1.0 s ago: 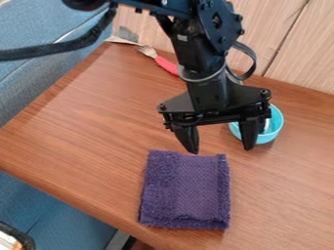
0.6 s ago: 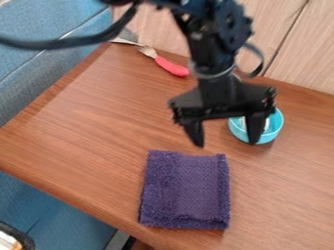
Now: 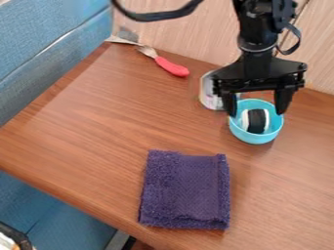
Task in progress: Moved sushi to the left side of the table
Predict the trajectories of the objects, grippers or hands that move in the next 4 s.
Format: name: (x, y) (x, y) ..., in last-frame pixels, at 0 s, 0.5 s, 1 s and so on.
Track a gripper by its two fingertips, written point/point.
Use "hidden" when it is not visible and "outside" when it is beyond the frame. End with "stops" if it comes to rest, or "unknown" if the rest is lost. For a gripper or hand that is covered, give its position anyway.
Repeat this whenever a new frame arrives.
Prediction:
black and white sushi roll: (255, 121) (255, 121) (259, 121) (259, 118) (254, 97) (200, 56) (132, 41) (120, 49) (121, 64)
black robot gripper: (233, 116)/(280, 114) (237, 119)/(280, 119) (243, 122)/(277, 123) (246, 119)/(272, 119) (239, 97)/(268, 97) (185, 57)/(212, 53) (119, 44)/(142, 38) (109, 52)/(128, 46) (108, 66)/(131, 59)

